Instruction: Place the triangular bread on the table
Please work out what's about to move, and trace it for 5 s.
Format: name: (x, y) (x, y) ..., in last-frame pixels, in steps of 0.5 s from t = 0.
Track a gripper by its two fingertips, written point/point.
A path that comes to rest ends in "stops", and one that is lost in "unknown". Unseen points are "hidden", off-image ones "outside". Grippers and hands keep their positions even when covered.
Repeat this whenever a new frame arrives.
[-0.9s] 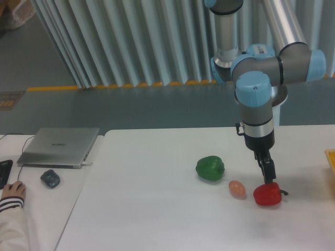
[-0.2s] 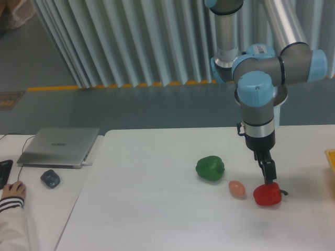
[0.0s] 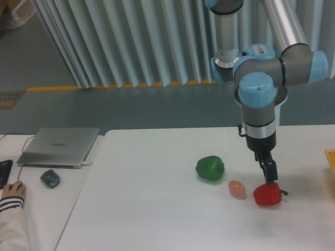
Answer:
gripper: (271, 182)/(260, 161) (277, 186)/(266, 166) (302, 185)/(295, 163) outside/(333, 159) outside outside outside outside outside outside (331, 152)/(329, 149)

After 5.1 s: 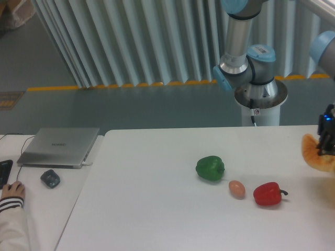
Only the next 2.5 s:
triangular bread: (318, 155) (285, 152) (263, 158) (260, 165) (258, 168) (258, 168)
gripper: (323, 153)/(321, 149) (291, 151)/(289, 147) (266, 158)/(264, 153) (264, 164)/(262, 159) (268, 172)/(259, 149) (269, 182)/(260, 160)

